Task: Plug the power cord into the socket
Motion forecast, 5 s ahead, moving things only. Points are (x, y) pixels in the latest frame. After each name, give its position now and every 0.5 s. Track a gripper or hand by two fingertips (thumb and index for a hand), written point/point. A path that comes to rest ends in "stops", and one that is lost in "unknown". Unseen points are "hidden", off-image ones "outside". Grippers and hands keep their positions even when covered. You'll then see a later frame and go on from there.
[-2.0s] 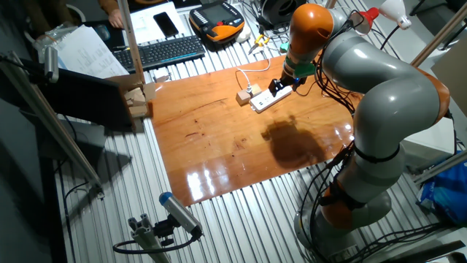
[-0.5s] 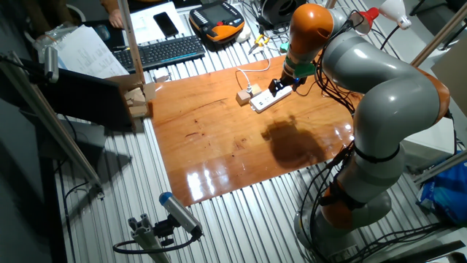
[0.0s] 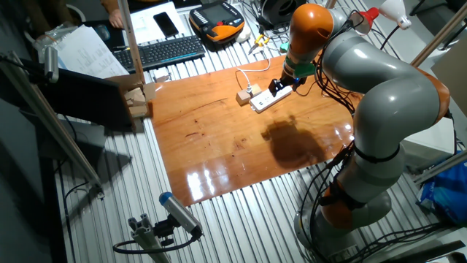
gripper: (273, 95)/(292, 91) (273, 95)/(292, 91) (276, 96)/(288, 92) (280, 97)/(285, 94) (283, 96)/(283, 96) (283, 96)/(283, 96) (283, 96)/(283, 96) (283, 96)/(283, 96) (280, 95)/(280, 95) (263, 90)/(263, 90) (262, 88)/(262, 88)

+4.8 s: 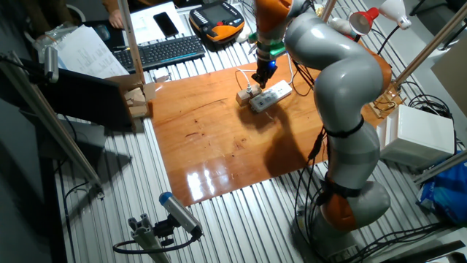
gripper: (262, 88)/(262, 88) (262, 88)/(262, 88) (260, 88)/(263, 86) (252, 86)/(260, 81) (251, 86)/(258, 81) (247, 88)/(254, 82) (246, 88)/(253, 82) (245, 89)/(252, 83) stops

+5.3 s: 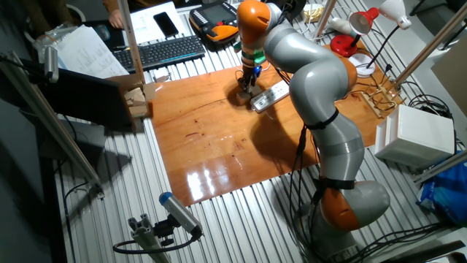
white power cord plug: (249, 90) (249, 90) (249, 90) (249, 90) (249, 86) (252, 83) (259, 82) (266, 85) (269, 86) stops
gripper: (245, 91)/(251, 86) (245, 91)/(250, 87) (246, 91)/(250, 88) (246, 91)/(250, 88) (247, 90)/(249, 88) (249, 86)/(252, 84) (259, 85)/(263, 83) (266, 87)/(270, 85) stops

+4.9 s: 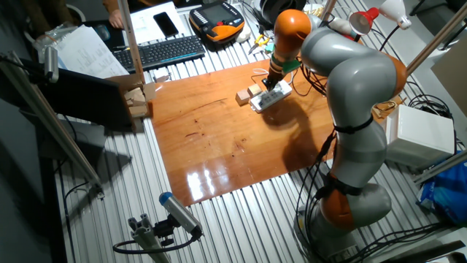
white power cord plug: (269, 88) (269, 87) (269, 88) (267, 90) (266, 91) (266, 92) (266, 93) stops
gripper: (268, 89)/(271, 88) (268, 89)/(271, 88) (268, 90)/(271, 88) (266, 93)/(269, 91) (264, 95)/(267, 93) (265, 96)/(268, 94) (266, 96)/(269, 94) (265, 97)/(268, 95) stops

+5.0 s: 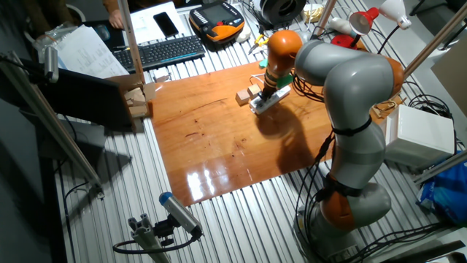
human hand: (123, 23)/(120, 28) (123, 23)/(120, 28) (123, 23)/(120, 28) (123, 23)/(120, 28) (123, 23)/(120, 28) (131, 28)/(131, 32) (144, 36)/(148, 40) (157, 44)/(164, 47) (159, 49)/(166, 52) (166, 48)/(174, 51) (176, 45)/(184, 49)
gripper: (264, 100)/(267, 98) (263, 100)/(266, 98) (262, 100)/(267, 97) (263, 100)/(271, 95) (268, 96)/(274, 93) (275, 92)/(275, 92) stops

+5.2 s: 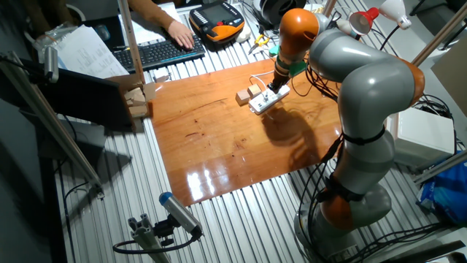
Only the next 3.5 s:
human hand: (180, 45)/(188, 48) (142, 32)/(148, 36) (94, 33)/(101, 37) (94, 33)/(101, 37) (96, 30)/(103, 34) (115, 28)/(121, 32) (170, 45)/(178, 48) (160, 48)/(167, 52)

